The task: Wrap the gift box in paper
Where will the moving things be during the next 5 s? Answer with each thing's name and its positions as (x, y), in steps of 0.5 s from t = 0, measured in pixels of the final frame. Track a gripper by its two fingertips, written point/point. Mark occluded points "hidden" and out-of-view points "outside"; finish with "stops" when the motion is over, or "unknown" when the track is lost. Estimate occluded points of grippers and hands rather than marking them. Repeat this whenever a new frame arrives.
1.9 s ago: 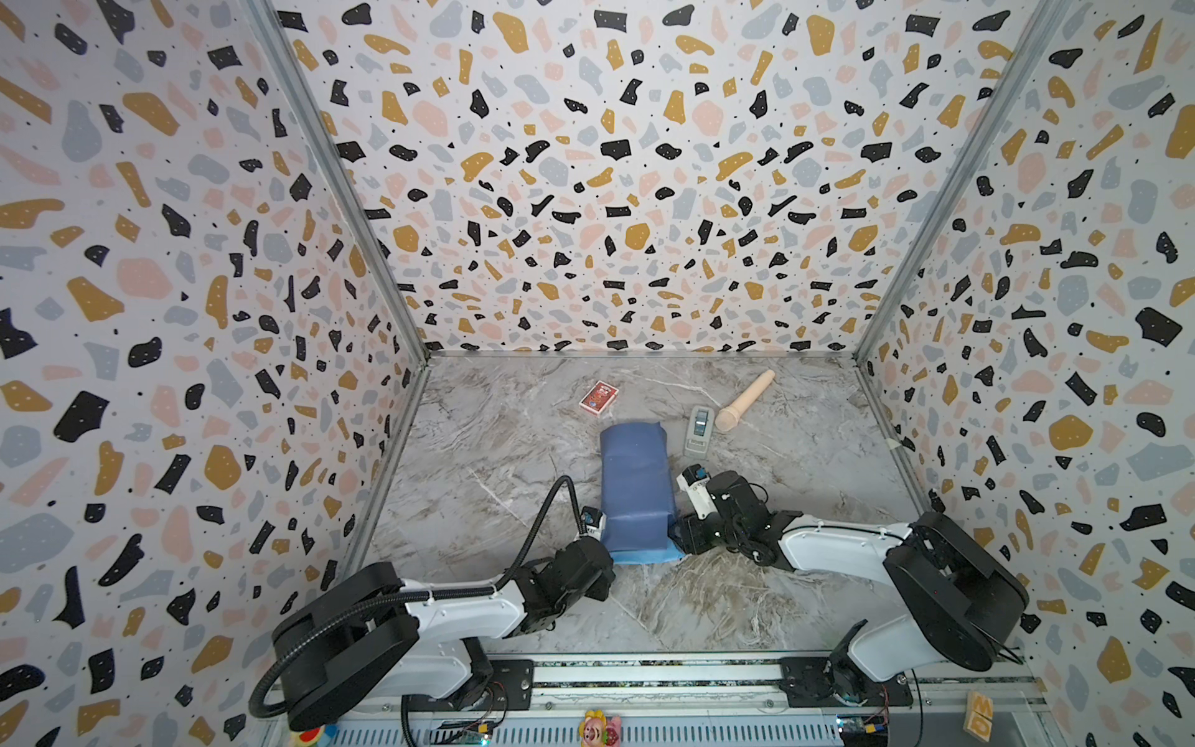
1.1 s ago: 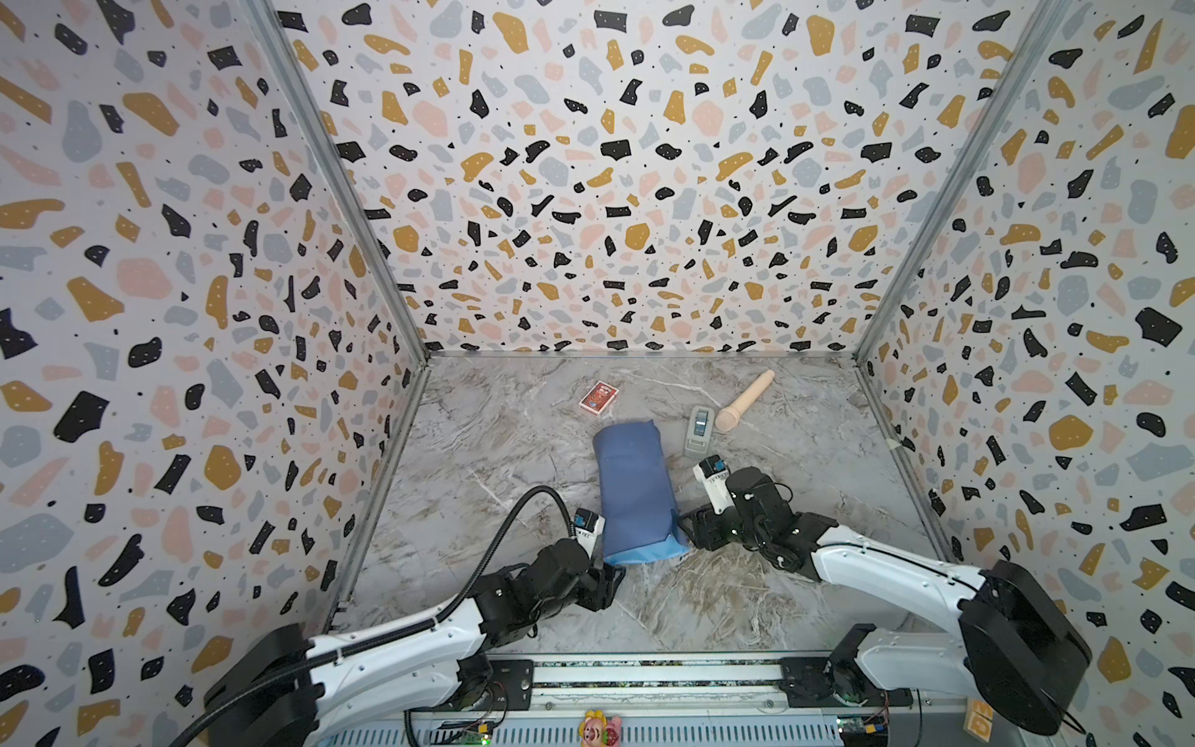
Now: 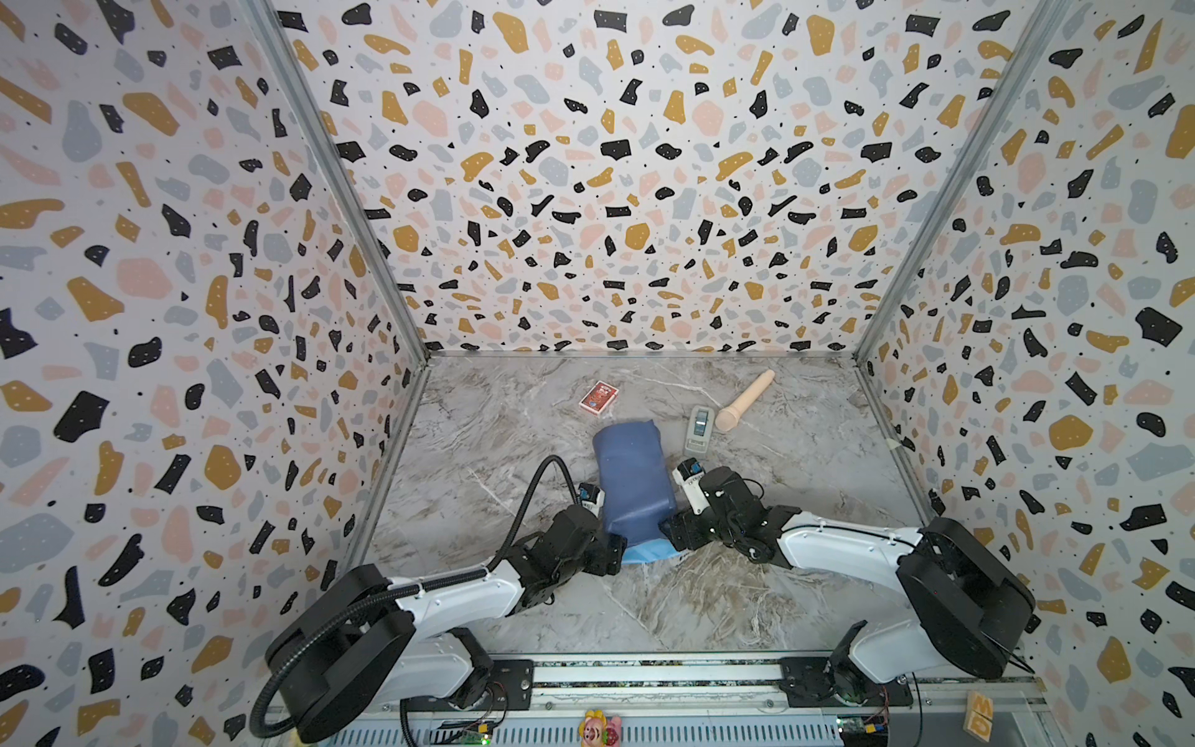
robot's left gripper: (591, 533)/(626, 540) (594, 531)/(624, 537) (593, 522)/(620, 526) (599, 529)/(616, 532) (608, 529)/(617, 530) (612, 529)/(617, 529) (612, 530)/(615, 530) (611, 529)/(614, 529) (611, 529)/(613, 529) (604, 528)/(625, 529) (581, 494)/(621, 503)

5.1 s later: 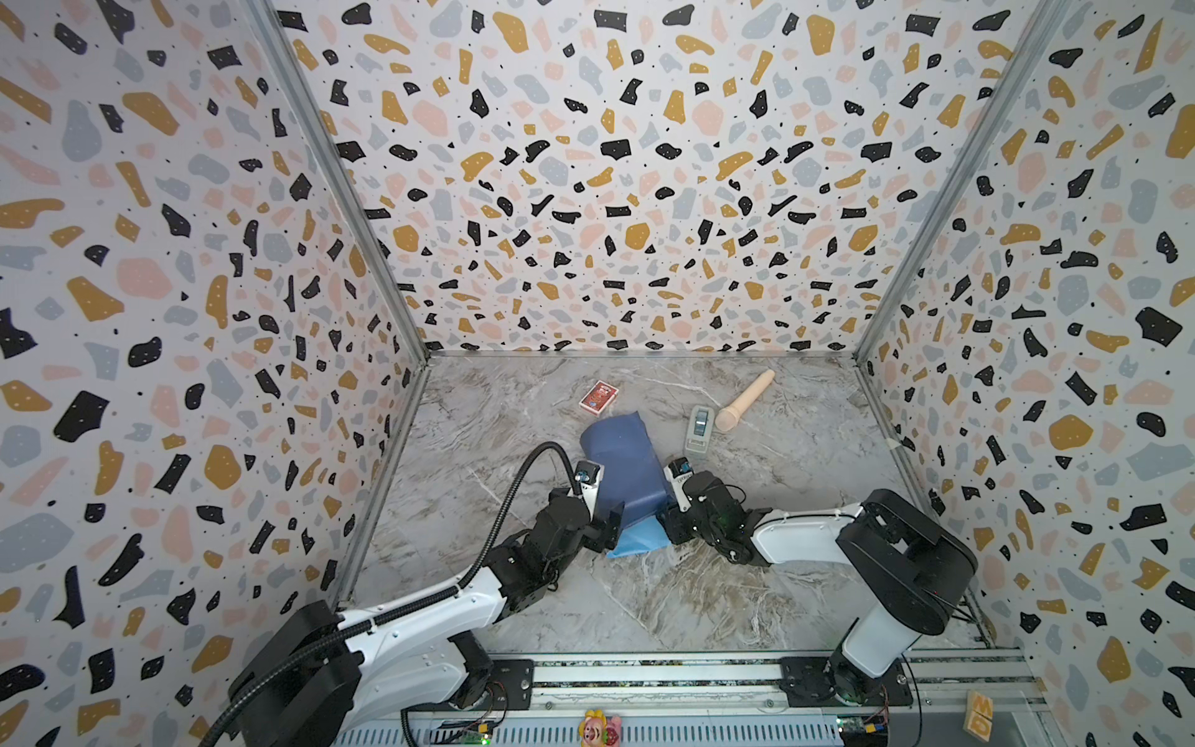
gift box in blue wrapping paper: (625, 478) (625, 478) (626, 478) (627, 478) (632, 482) (651, 500) stops
robot's left gripper: (584, 489)/(623, 503) (619, 485)/(642, 509) (632, 486)/(644, 505) (633, 489)/(646, 507) (635, 503)/(650, 524) (642, 505)/(658, 535) (649, 511)/(663, 542) (651, 507)/(665, 539) (652, 506)/(667, 539) (642, 509)/(667, 543) (621, 542)/(644, 553)
robot's right gripper: (656, 512)/(670, 507) (655, 514)/(669, 509) (656, 515)/(669, 510) (659, 513)/(670, 509) (674, 523)/(674, 523) (698, 544)/(699, 543) (697, 545)/(703, 543) (692, 547)/(708, 540) (685, 533)/(707, 525) (682, 529)/(697, 524) (682, 529)/(695, 524)

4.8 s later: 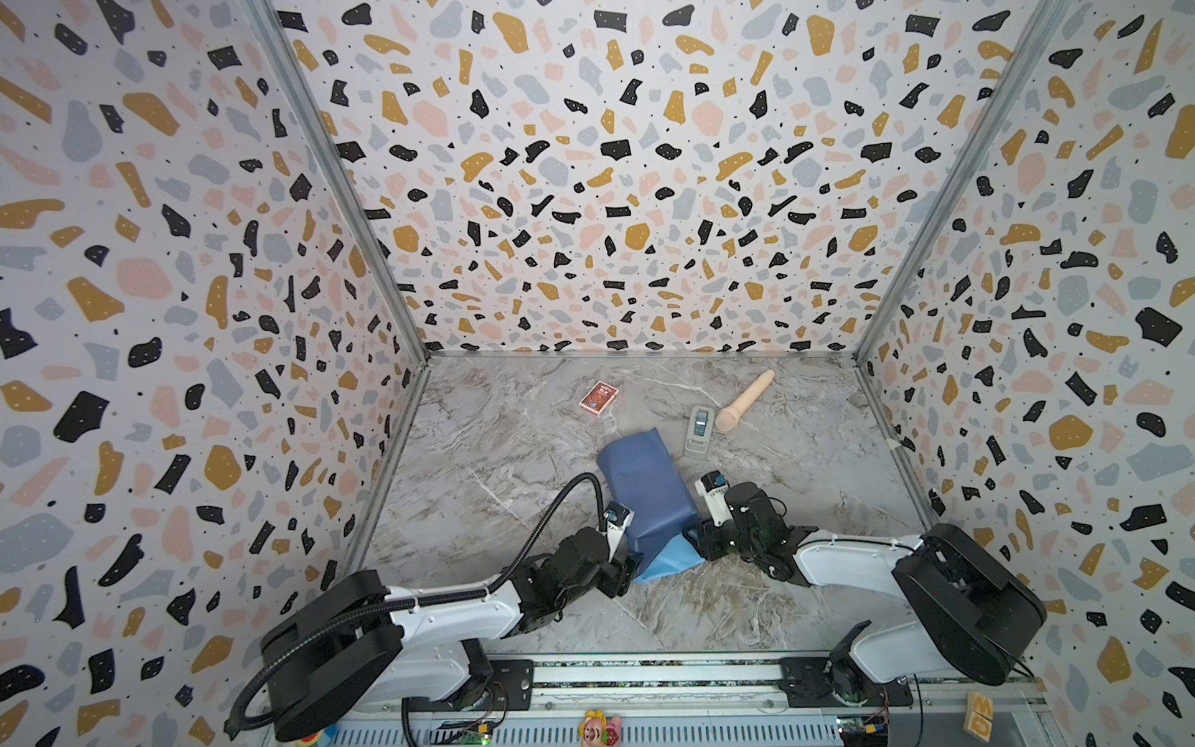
robot's left gripper: (616, 535)/(644, 554) (625, 546)/(641, 550) (627, 546)/(636, 548) (627, 547)/(633, 548) (624, 546)/(642, 551) (612, 520)/(644, 538) (640, 504)/(655, 536) (648, 508)/(653, 532) (650, 508)/(655, 529) stops

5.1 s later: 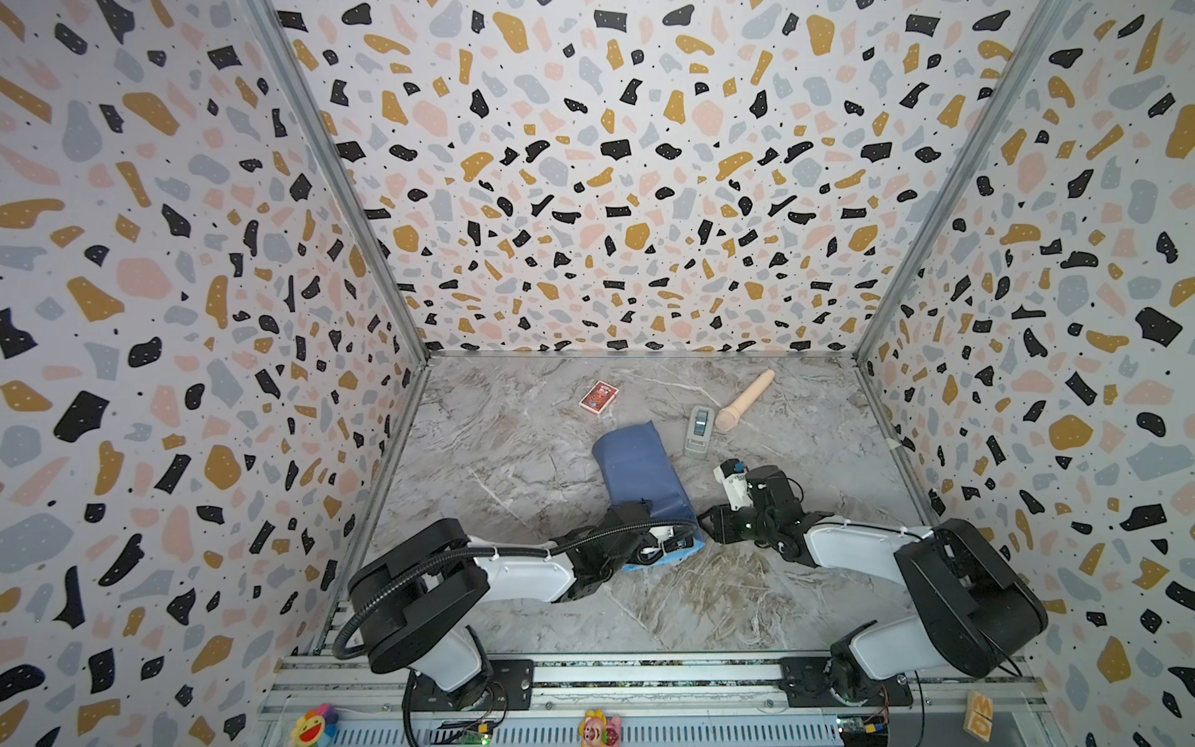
robot's right gripper: (696, 518)/(708, 516) (684, 519)/(693, 517) (679, 523)/(687, 521) (688, 515)/(694, 514) (681, 519)/(685, 518) (674, 520)/(676, 519) (668, 522)/(671, 521) (669, 525)/(671, 524) (669, 524)/(671, 524) (664, 533)/(666, 533) (668, 524)/(669, 524)

